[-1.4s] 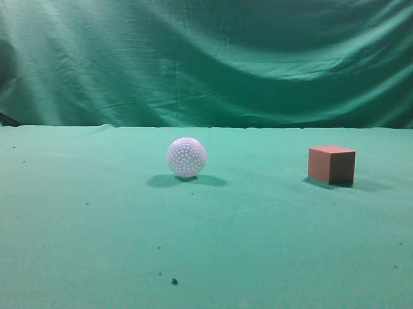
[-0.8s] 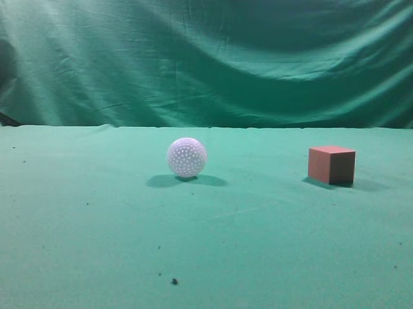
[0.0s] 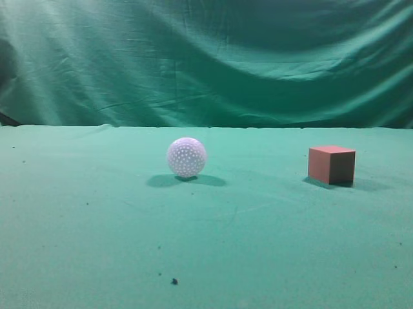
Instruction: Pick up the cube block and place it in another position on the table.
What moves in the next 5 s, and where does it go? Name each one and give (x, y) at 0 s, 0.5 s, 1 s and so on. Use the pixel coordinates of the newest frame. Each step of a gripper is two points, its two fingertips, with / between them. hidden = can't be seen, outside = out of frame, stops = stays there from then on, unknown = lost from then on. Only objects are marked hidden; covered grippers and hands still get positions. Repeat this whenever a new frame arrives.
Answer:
red cube block: (332, 165) (332, 165) (332, 165) (332, 165) (333, 150) (337, 113) (337, 103) (331, 131) (329, 141) stops
black robot gripper: outside outside outside (358, 80)/(398, 82) (317, 126)/(373, 123) (323, 103)/(361, 101) (327, 96)/(355, 93) (328, 110)/(358, 108) (339, 50)/(349, 51) outside outside

